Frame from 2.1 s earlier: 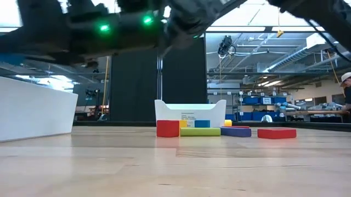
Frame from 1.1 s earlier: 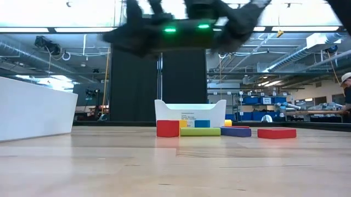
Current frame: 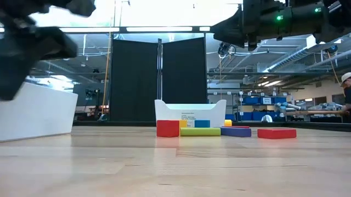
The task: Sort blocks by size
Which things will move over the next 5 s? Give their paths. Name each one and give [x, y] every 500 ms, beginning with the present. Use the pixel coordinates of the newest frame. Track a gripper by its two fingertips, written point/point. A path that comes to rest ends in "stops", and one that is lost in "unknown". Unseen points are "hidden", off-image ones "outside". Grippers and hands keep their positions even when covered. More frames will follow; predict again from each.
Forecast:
dark green block: hidden hidden hidden hidden hidden [181, 75] [185, 102] hidden hidden hidden hidden
robot's left gripper: [2, 99]/outside outside outside outside [123, 81]/[120, 81] [193, 70]/[195, 69] [188, 88]/[193, 86] [178, 53]/[185, 47] [167, 2]/outside outside outside
robot's right gripper: [210, 31]/[214, 37] [210, 31]/[214, 37] [210, 30]/[214, 36] [210, 30]/[214, 36] [210, 29]/[214, 35] [220, 25]/[225, 27] [225, 20]/[229, 22] [223, 18]/[224, 24] [211, 54]/[209, 62] [197, 114]/[195, 112] [196, 135]/[195, 131]

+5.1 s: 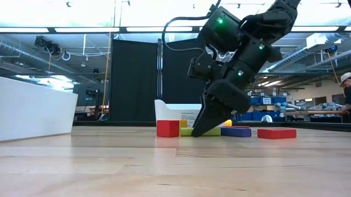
long lime green block: [200, 132] [200, 111] [201, 77] [200, 74] hidden hidden hidden hidden hidden hidden hidden
red cube: [168, 129] [168, 129] [167, 129] [167, 129] [167, 129] [167, 129] [160, 124] [121, 103] [83, 82] [52, 65] hidden
robot's left gripper: outside outside outside [159, 53]/[169, 46] [173, 84]/[191, 76] [168, 104]/[191, 104] [162, 132]/[185, 135] [168, 135]/[177, 136] [123, 74]/[130, 72] [46, 79]/[49, 77] [26, 84]/[28, 83]
robot's right gripper: [195, 138]/[194, 134] [197, 140]/[197, 138] [195, 79]/[195, 78] [194, 94]/[198, 93] [186, 69]/[192, 71] [194, 43]/[199, 46] [194, 40]/[199, 43] [194, 36]/[199, 39] [196, 27]/[198, 32] [197, 29]/[196, 33] [203, 64]/[203, 66]

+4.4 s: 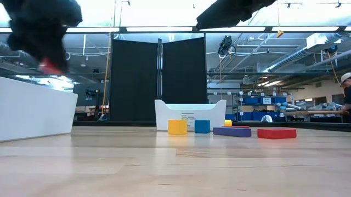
long purple block: [232, 132] [232, 132] [232, 132] [232, 132] [232, 132] [232, 132] [232, 132] [230, 132] [230, 132] [227, 128] [190, 66]
robot's left gripper: [61, 76]/[65, 73] [26, 84]/[27, 84] [44, 81]/[46, 76] [51, 69]/[40, 47] outside outside outside outside outside outside outside
robot's right gripper: [198, 23]/[198, 29] [198, 55]/[198, 58] [211, 82]/[212, 83] [176, 101]/[183, 100] [170, 95]/[180, 95] [180, 107]/[189, 105] [225, 113]/[234, 107] [223, 128]/[232, 126] [224, 136]/[231, 134] [220, 129]/[222, 128] [184, 67]/[188, 67]

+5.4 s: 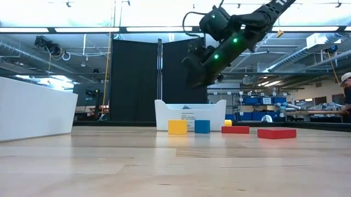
plain white bin: [34, 109] [34, 109] [34, 109] [34, 109] [34, 109] [34, 106] [32, 90] [33, 89] [38, 98] [42, 108] [43, 109]
robot's right gripper: [181, 89]/[190, 90] [173, 76]/[183, 78] [172, 76]/[181, 78] [171, 74]/[179, 76] stops

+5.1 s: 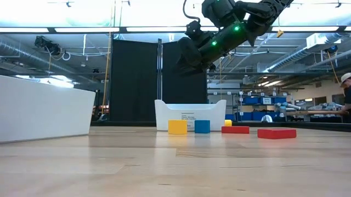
yellow-orange block: hidden hidden [7, 5] [27, 46] hidden hidden hidden hidden hidden hidden hidden
yellow cylinder block: [225, 124] [225, 124] [225, 124] [225, 124] [225, 124] [225, 124] [225, 124] [226, 121] [227, 117] [228, 113] [204, 86]
robot's left gripper: outside outside outside [34, 59]/[33, 57] [37, 90]/[41, 89] [54, 80]/[64, 72] [69, 70]/[80, 59] [70, 69]/[82, 57] [70, 69]/[82, 57] [72, 68]/[83, 55] [91, 60]/[103, 43]
robot's right gripper: [171, 73]/[179, 75] [171, 73]/[179, 75] [166, 65]/[174, 67] [186, 47]/[191, 49] [218, 97]/[223, 95] [223, 116]/[222, 111] [224, 123]/[222, 118] [227, 127]/[225, 124] [228, 132]/[227, 130] [226, 116]/[226, 115] [204, 85]/[203, 86]

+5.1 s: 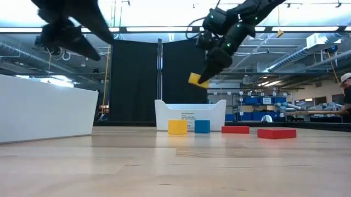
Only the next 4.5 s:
yellow cube: [178, 127] [178, 127] [178, 127] [178, 127] [178, 127] [178, 127] [177, 121] [144, 59] [61, 31] [17, 43]
robot's left gripper: [100, 59]/[113, 43] [149, 77]/[165, 65] [167, 102]/[184, 102] [169, 112]/[187, 114] [171, 121]/[191, 124] [176, 130]/[194, 133] [178, 128]/[186, 130] [167, 57]/[174, 54] [60, 42]/[56, 37] [29, 53]/[22, 50]
robot's right gripper: [200, 83]/[199, 83] [195, 66]/[196, 68] [209, 26]/[206, 34] [228, 25]/[224, 33] [229, 24]/[225, 32] [228, 22]/[224, 30] [227, 22]/[224, 30] [226, 20]/[222, 29] [229, 22]/[223, 31] [230, 20]/[224, 29]

